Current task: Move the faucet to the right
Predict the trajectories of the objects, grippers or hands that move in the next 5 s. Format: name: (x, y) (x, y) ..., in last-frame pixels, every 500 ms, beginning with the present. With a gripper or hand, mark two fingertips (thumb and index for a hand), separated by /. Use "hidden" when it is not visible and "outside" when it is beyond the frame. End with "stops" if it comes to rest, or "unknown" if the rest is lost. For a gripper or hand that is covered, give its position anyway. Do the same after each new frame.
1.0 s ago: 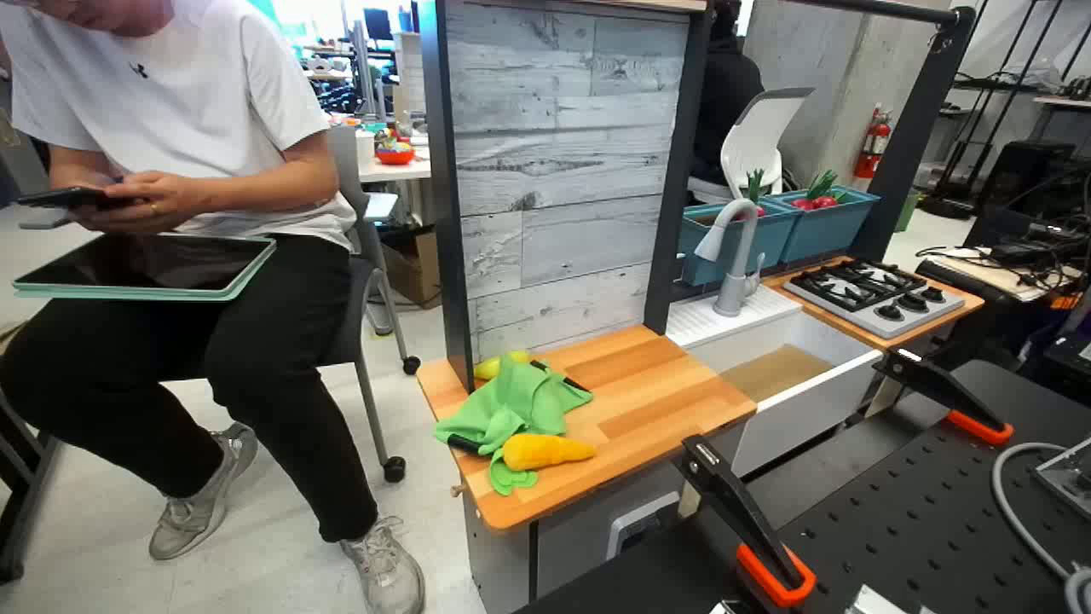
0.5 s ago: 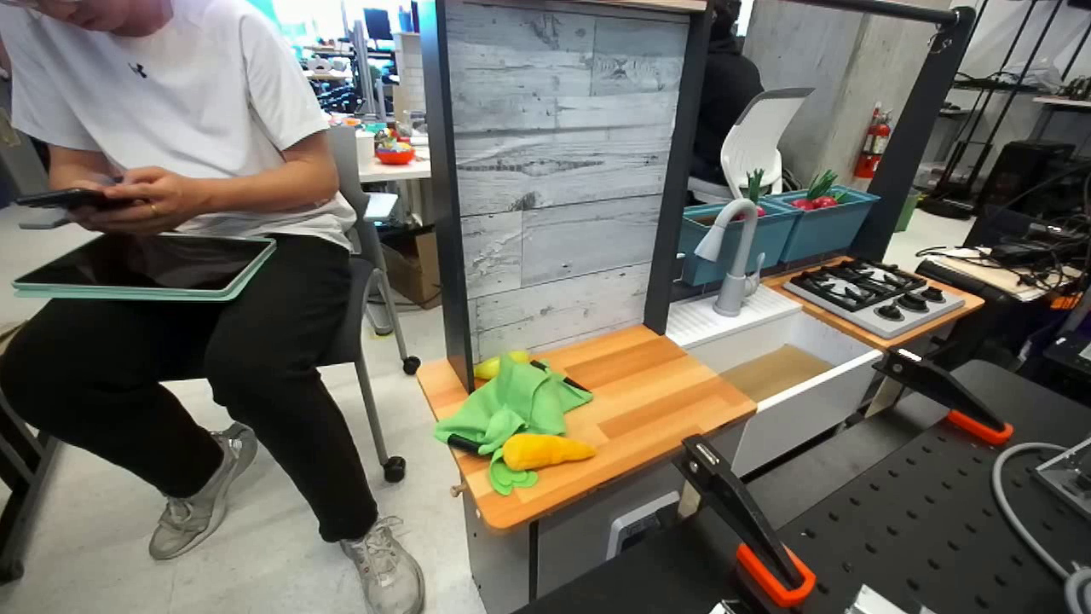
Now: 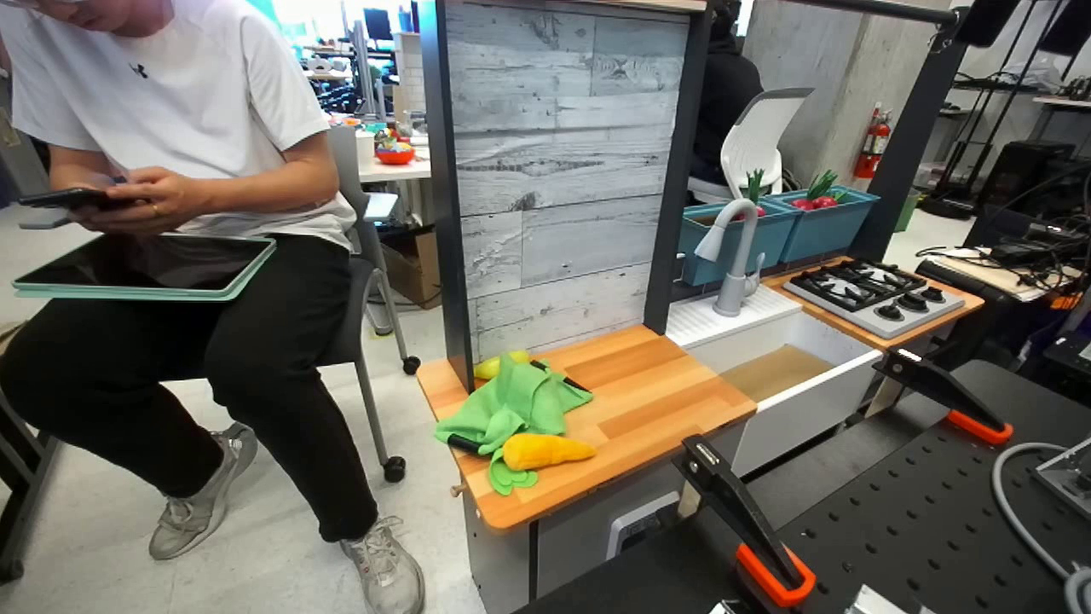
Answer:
human hand on the right: (124, 174)/(106, 193) (133, 177)/(107, 194) (133, 177)/(107, 194) (127, 176)/(106, 194) (123, 176)/(106, 194) (124, 180)/(108, 197) (124, 181)/(111, 199) (124, 182)/(111, 200) (130, 179)/(119, 213) (97, 189)/(71, 214) (115, 179)/(75, 214)
gripper: (1053, 51)/(976, 45) (966, 143)/(889, 143) (873, 198)/(802, 192) (806, 208)/(744, 198) (792, 205)/(734, 192) (776, 215)/(720, 200) (758, 225)/(716, 213) (750, 226)/(718, 216) (737, 224)/(720, 218) (745, 226)/(728, 221) (783, 232)/(765, 227)

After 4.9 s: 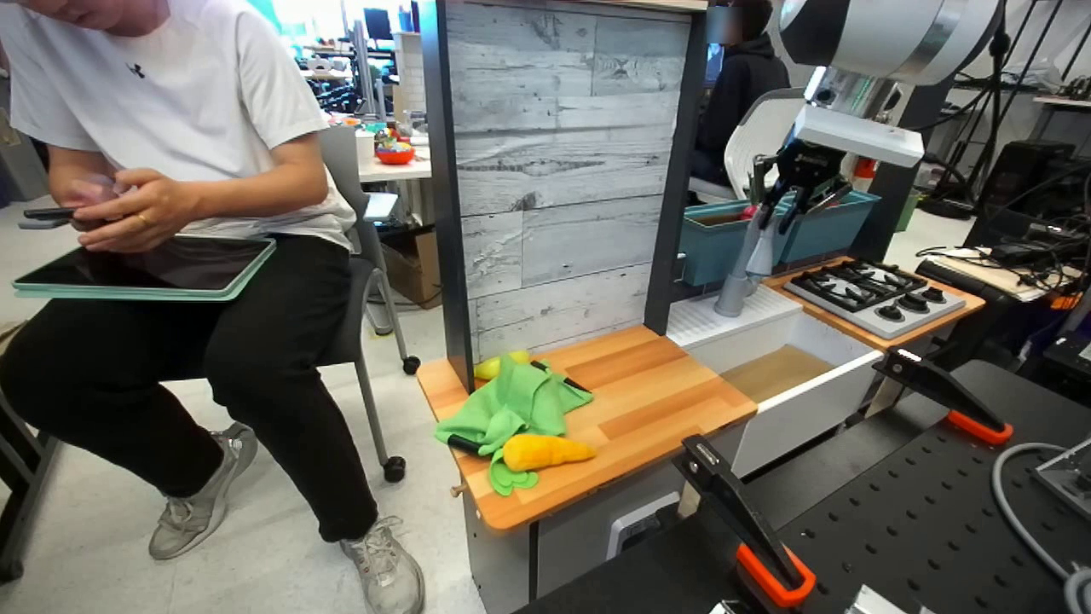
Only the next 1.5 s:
gripper: (780, 232)/(763, 228) (847, 229)/(829, 225) (894, 226)/(854, 219) (879, 199)/(822, 188)

